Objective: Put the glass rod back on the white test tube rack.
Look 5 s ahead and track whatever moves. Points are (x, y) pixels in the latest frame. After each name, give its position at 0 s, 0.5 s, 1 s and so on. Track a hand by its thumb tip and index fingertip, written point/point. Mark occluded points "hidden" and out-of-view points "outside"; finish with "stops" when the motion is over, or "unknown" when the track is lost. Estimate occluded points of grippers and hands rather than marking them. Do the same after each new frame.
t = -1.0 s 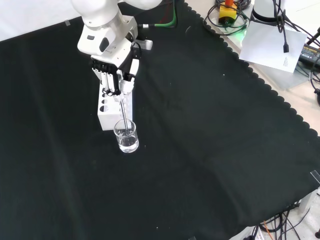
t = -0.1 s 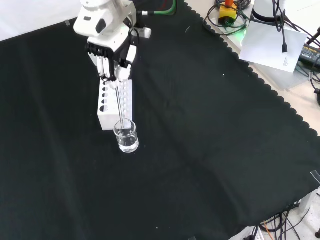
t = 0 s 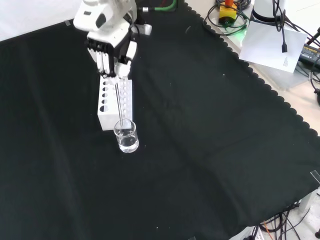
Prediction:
glass rod: (118, 100) (109, 79) (101, 72) (99, 74) (100, 80) (101, 87) (102, 91) (103, 94) (105, 97) stops
white five-fingered robot hand: (118, 75)/(114, 82) (112, 52)/(105, 57) (102, 46)/(94, 50) (99, 47)/(92, 52) (100, 54)/(93, 59) (100, 62)/(93, 67) (100, 67)/(94, 73) (101, 72)/(95, 78) (102, 76)/(97, 83) (104, 77)/(99, 83) (106, 77)/(101, 83)

